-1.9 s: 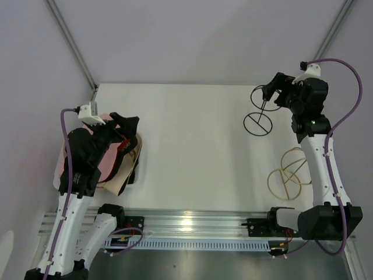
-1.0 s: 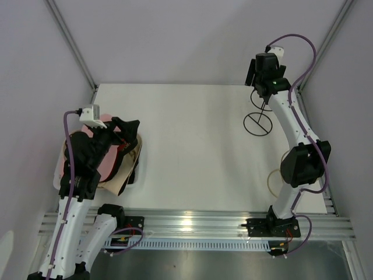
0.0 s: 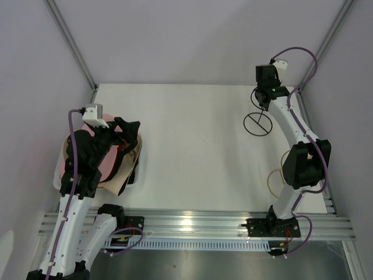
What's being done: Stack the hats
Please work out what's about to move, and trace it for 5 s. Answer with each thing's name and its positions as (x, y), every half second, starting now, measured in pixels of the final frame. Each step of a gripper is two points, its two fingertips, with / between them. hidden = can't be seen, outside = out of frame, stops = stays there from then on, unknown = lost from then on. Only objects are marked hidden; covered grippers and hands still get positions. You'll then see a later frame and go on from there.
black wire hat stand: (261, 111) (245, 113) (229, 132) (213, 150) (202, 163) (202, 163) (202, 163) (202, 163) (202, 163) (202, 164) (204, 166)
pink baseball cap: (108, 145) (108, 145) (108, 145) (108, 145) (108, 145) (108, 145) (108, 136) (120, 110) (190, 134) (198, 149) (203, 157)
robot's left gripper: (118, 121)/(138, 121) (117, 123)/(137, 123) (97, 125)/(119, 118) (84, 134)/(104, 120) (79, 132)/(98, 116) (88, 130)/(91, 127) (87, 122)/(87, 122) (107, 87)/(107, 87) (185, 118)/(185, 118) (196, 131)/(196, 131) (198, 137)/(205, 141)
robot's right gripper: (268, 94)/(270, 95) (250, 98)/(250, 98) (204, 145)/(204, 145) (194, 163)/(210, 153) (208, 124)/(230, 115) (208, 119)/(229, 112) (210, 114)/(231, 108) (228, 108)/(249, 109) (245, 111)/(266, 115) (247, 116)/(268, 120) (246, 120)/(267, 124)

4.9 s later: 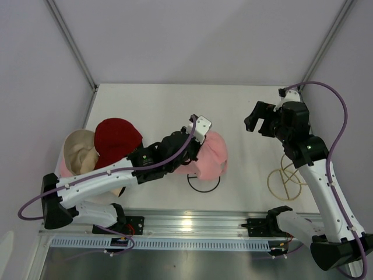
pink baseball cap: (203, 156) (201, 159) (200, 159) (200, 160) (200, 161) (199, 163) (201, 163) stops
red baseball cap: (116, 149) (116, 149) (116, 149) (116, 149) (116, 149) (116, 149) (116, 149) (116, 149) (113, 134) (146, 121) (185, 141)
robot's left gripper: (201, 138)/(203, 140) (176, 124)/(198, 134) (127, 122)/(149, 117) (99, 127)/(121, 116) (83, 126)/(105, 112) (88, 124)/(108, 110) (93, 128)/(112, 116) (102, 129)/(111, 123) (101, 118)/(102, 117) (141, 99)/(141, 99) (182, 125)/(183, 126)
robot's right gripper: (246, 119)/(267, 123) (231, 126)/(249, 127) (229, 143)/(244, 147) (227, 160)/(233, 162) (229, 168)/(229, 168) (227, 169)/(227, 169) (232, 165)/(233, 165) (234, 162)/(236, 163) (233, 162)/(237, 163) (233, 162)/(238, 163) (234, 161)/(241, 162)

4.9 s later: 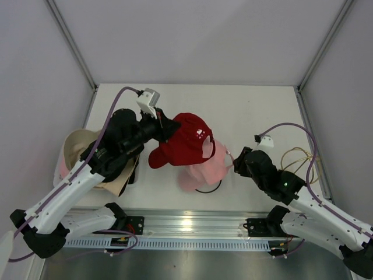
red baseball cap: (184, 141) (193, 145) (200, 152) (203, 155) (203, 156) (203, 159) (202, 161) (203, 162) stops
black baseball cap: (118, 151) (118, 151) (118, 151) (118, 151) (118, 151) (118, 151) (118, 151) (118, 151) (119, 151) (121, 150) (140, 128)
robot's left gripper: (179, 123)/(180, 123) (189, 131)/(190, 131) (197, 132)/(199, 133) (199, 140)/(201, 141) (198, 141)/(201, 142) (189, 139)/(203, 145) (137, 119)/(160, 115) (94, 127)/(114, 115) (103, 130)/(122, 122) (116, 129)/(116, 129) (131, 107)/(131, 107)
robot's right gripper: (234, 161)/(241, 162) (235, 160)/(242, 162) (237, 160)/(244, 162) (239, 153)/(251, 157) (233, 157)/(235, 158) (234, 167)/(234, 167) (231, 167)/(231, 167) (234, 165)/(235, 165) (234, 163)/(236, 163) stops

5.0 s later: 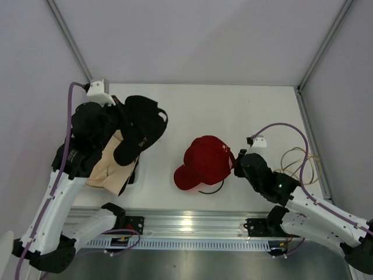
black baseball cap: (140, 127) (188, 141) (195, 147) (199, 153) (200, 156) (201, 156) (201, 157) (203, 157) (206, 158) stops
robot's left gripper: (131, 107)/(132, 107) (191, 120)/(191, 120) (202, 132)/(203, 132) (200, 138)/(201, 138) (202, 139)/(203, 140) (202, 139)/(203, 139) (203, 140)/(204, 140) (192, 134)/(210, 142) (164, 134)/(186, 133) (156, 162)/(172, 151) (171, 166)/(182, 152)
robot's right gripper: (234, 161)/(236, 161) (236, 159)/(239, 159) (237, 157)/(248, 160) (238, 148)/(252, 152) (232, 151)/(241, 153) (228, 154)/(241, 156) (227, 155)/(235, 157) (234, 157)/(234, 157) (238, 160)/(238, 160) (237, 169)/(237, 169) (237, 169)/(237, 169)

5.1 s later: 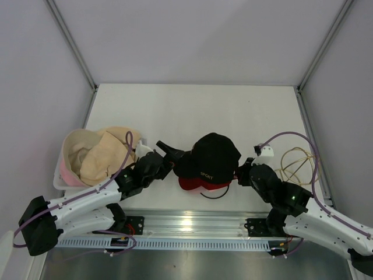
black wire hat stand: (214, 171) (214, 173) (215, 173) (219, 170) (221, 167) (222, 165) (219, 165) stops
pink baseball cap: (209, 167) (208, 169) (209, 169) (214, 167) (218, 164) (218, 163) (216, 163) stops
red baseball cap: (210, 164) (208, 167) (208, 167) (213, 166) (218, 163) (219, 162) (217, 162) stops
robot's left gripper: (173, 165)/(183, 152) (182, 153)/(182, 153) (176, 156)/(176, 156) (187, 161)/(187, 161) (188, 160)/(188, 160) (190, 160)/(190, 160) (181, 164)/(185, 161) (150, 166)/(169, 156) (132, 136)/(150, 121) (136, 105)/(161, 105) (100, 128)/(122, 122)
robot's right gripper: (236, 169)/(236, 169) (234, 169)/(234, 169) (235, 168)/(235, 168) (240, 166)/(240, 166) (240, 162)/(240, 162) (243, 158)/(243, 158) (238, 159)/(251, 160) (249, 150)/(269, 154) (251, 144)/(274, 148) (237, 139)/(260, 140) (234, 122)/(257, 121)

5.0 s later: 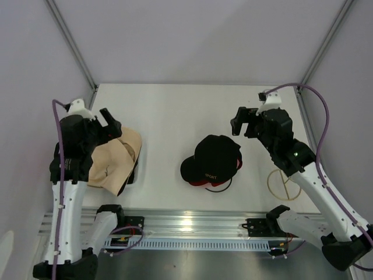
black wire hat stand: (217, 166) (217, 166) (217, 166) (213, 157) (209, 132) (202, 102) (204, 98) stops
pink baseball cap: (214, 163) (214, 163) (214, 163) (211, 155) (204, 130) (198, 99) (200, 96) stops
red baseball cap: (215, 162) (215, 162) (215, 162) (211, 154) (204, 127) (198, 96) (200, 93) stops
black baseball cap: (212, 160) (212, 160) (212, 160) (208, 151) (202, 123) (198, 92) (200, 88) stops
robot's left gripper: (98, 131)/(120, 123) (137, 135)/(154, 139) (148, 139)/(164, 144) (158, 143)/(173, 151) (154, 142)/(170, 148) (142, 139)/(161, 144) (138, 138)/(158, 141) (99, 146)/(121, 136) (54, 154)/(74, 134) (65, 161)/(85, 144) (68, 157)/(88, 141)
robot's right gripper: (232, 120)/(254, 119) (219, 127)/(239, 120) (214, 159)/(231, 148) (208, 155)/(227, 147) (201, 126)/(221, 123) (194, 95)/(213, 93) (195, 96)/(214, 91) (211, 95)/(233, 87) (240, 106)/(264, 105) (292, 124)/(316, 136) (296, 145)/(314, 155)

